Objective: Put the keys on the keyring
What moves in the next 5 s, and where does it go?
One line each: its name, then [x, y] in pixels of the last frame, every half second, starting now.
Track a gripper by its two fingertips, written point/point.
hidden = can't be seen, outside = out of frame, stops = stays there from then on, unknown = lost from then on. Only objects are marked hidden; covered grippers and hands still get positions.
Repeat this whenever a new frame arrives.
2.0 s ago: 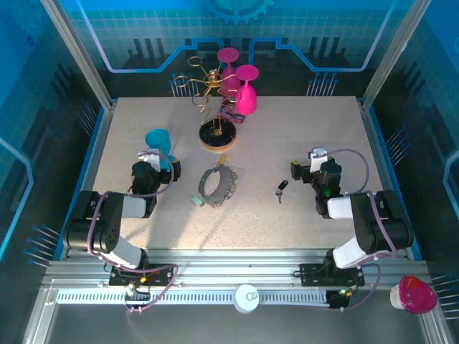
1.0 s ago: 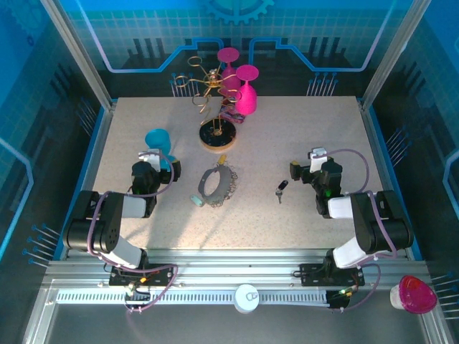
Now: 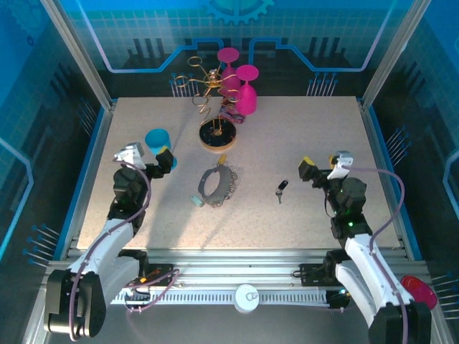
robot's left gripper: [141, 151]/[165, 147] [182, 177]/[201, 173] [180, 194]/[200, 185] [189, 184]/[210, 176] [190, 180]/[209, 171] [174, 176]/[195, 168] [174, 178]/[194, 170] [174, 177]/[194, 170] [174, 178]/[194, 171] [193, 165]/[209, 174] [215, 181]/[220, 193]
robot's right gripper: [306, 157]/[329, 157] [254, 196]/[270, 191] [231, 185]/[246, 181] [243, 167]/[254, 165] [236, 160]/[238, 146] [237, 166]/[234, 156] [234, 171]/[231, 163] [233, 171]/[231, 167] [233, 171]/[233, 170] [233, 179]/[233, 179] [231, 183]/[231, 182]

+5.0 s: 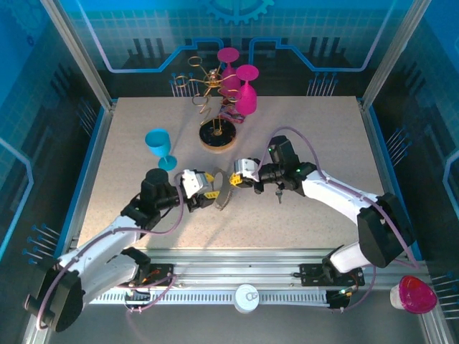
large metal keyring with tags: [220, 190] [221, 193] [221, 194] [218, 201] [217, 201] [216, 201] [215, 202] [215, 202] [214, 202] [214, 202] [217, 209]
robot's left gripper: [214, 179]/[219, 192] [224, 184]/[226, 192] [227, 190]/[227, 190] [227, 195]/[227, 195] [226, 197]/[226, 197] [226, 197]/[226, 197] [226, 197]/[226, 197] [224, 193]/[225, 200] [223, 196]/[224, 202] [225, 199]/[225, 202] [225, 200]/[225, 200]
robot's right gripper: [231, 181]/[231, 181] [228, 189]/[228, 188] [229, 190]/[228, 188] [233, 194]/[232, 188] [235, 200]/[234, 194] [233, 199]/[233, 193] [229, 198]/[229, 196] [229, 199]/[229, 199] [229, 200]/[229, 199] [229, 200]/[229, 200] [230, 202]/[231, 192]

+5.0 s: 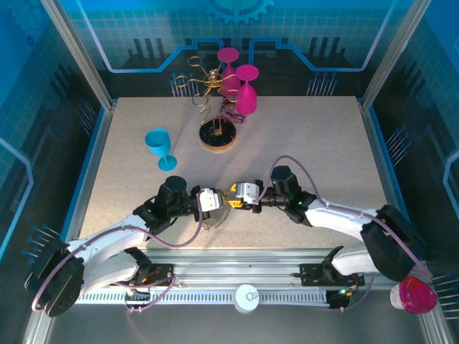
large metal keyring with tags: [217, 209] [230, 197] [230, 200] [230, 202] [229, 204] [227, 207] stops
robot's left gripper: [224, 200]/[224, 200] [219, 196]/[219, 196] [217, 201]/[217, 201] [218, 201]/[218, 202] [218, 201]/[218, 201] [215, 200]/[216, 210] [219, 202]/[220, 207] [222, 204]/[223, 206] [223, 204]/[223, 204] [223, 200]/[223, 200] [223, 199]/[223, 200]
robot's right gripper: [230, 201]/[231, 191] [240, 197]/[241, 190] [228, 201]/[228, 197] [224, 202]/[224, 197] [222, 201]/[222, 200] [225, 201]/[225, 200] [226, 204]/[226, 203] [226, 205]/[226, 204] [227, 204]/[227, 196] [259, 180]/[260, 179] [275, 190]/[284, 190]

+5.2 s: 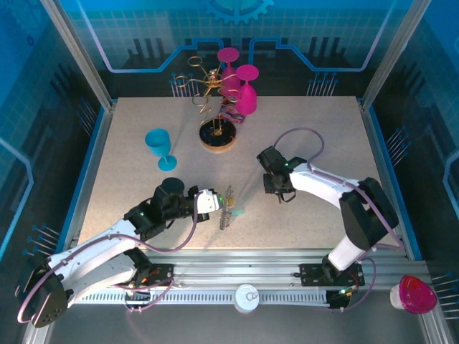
key with black tag: [281, 191] [281, 191] [280, 191] hidden [255, 199] [254, 199] [253, 198] [251, 199] [249, 200] [243, 202] [234, 204]
robot's right gripper: [272, 187]/[282, 186] [273, 190]/[281, 190] [279, 188]/[280, 188] [261, 190]/[261, 190] [260, 197]/[261, 197] [259, 198]/[263, 198] [259, 198]/[260, 198] [257, 194]/[258, 194] [249, 196]/[249, 196] [240, 206]/[240, 205] [231, 203]/[231, 202]

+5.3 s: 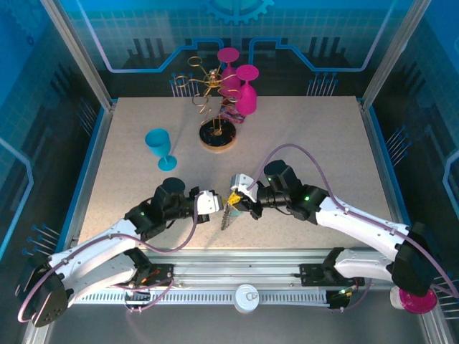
robot's right gripper: [230, 202]/[230, 201] [230, 201]/[230, 200] [230, 199]/[230, 198] [232, 197]/[232, 196] [235, 196]/[241, 184] [236, 203]/[237, 193] [230, 206]/[229, 199] [229, 203]/[229, 203] [227, 203]/[227, 203] [233, 205]/[233, 198] [229, 205]/[228, 199]

